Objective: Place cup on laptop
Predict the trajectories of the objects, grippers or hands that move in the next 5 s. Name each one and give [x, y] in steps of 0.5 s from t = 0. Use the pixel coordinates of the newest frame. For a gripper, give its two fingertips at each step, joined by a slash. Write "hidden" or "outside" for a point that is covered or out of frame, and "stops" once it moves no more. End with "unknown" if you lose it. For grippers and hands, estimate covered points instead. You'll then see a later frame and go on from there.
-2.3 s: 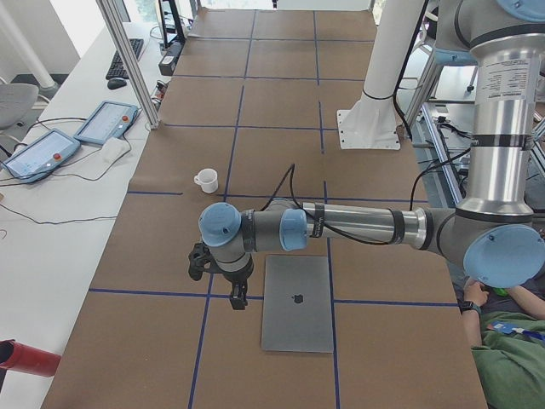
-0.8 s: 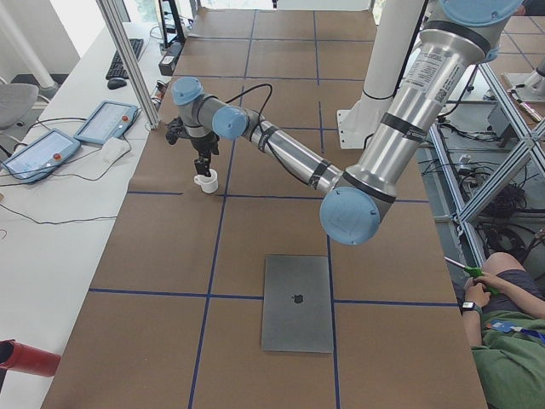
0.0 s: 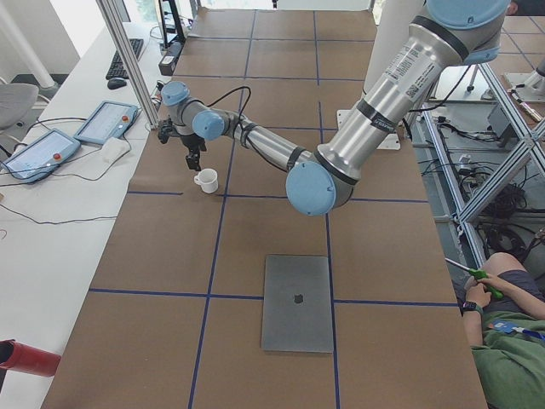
white cup: [207, 180] [207, 180] [208, 180] [208, 180] [209, 182] [210, 187] [211, 192] [224, 212] [251, 246] [276, 279] [289, 296]
robot's left gripper: [201, 170]/[206, 152] [192, 179]/[198, 161] [194, 187]/[200, 170] [196, 190]/[202, 175] [198, 185]/[200, 180] [185, 177]/[186, 174] [189, 187]/[190, 184] [212, 224]/[213, 220] [248, 267]/[248, 263] [269, 295]/[269, 290] [270, 302]/[270, 297]

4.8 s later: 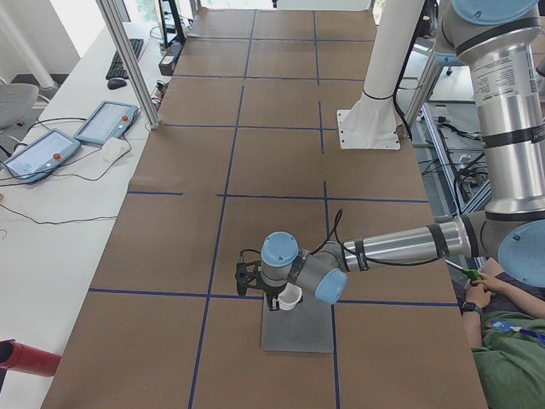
robot's left gripper: [270, 300]/[269, 296] [271, 301]/[271, 296] [273, 300]/[273, 295] [276, 299]/[276, 294] [276, 306]/[275, 284] [271, 294]/[272, 267] [261, 283]/[265, 256] [244, 294]/[252, 265] [251, 303]/[255, 271] [257, 307]/[260, 275] [260, 309]/[263, 276]

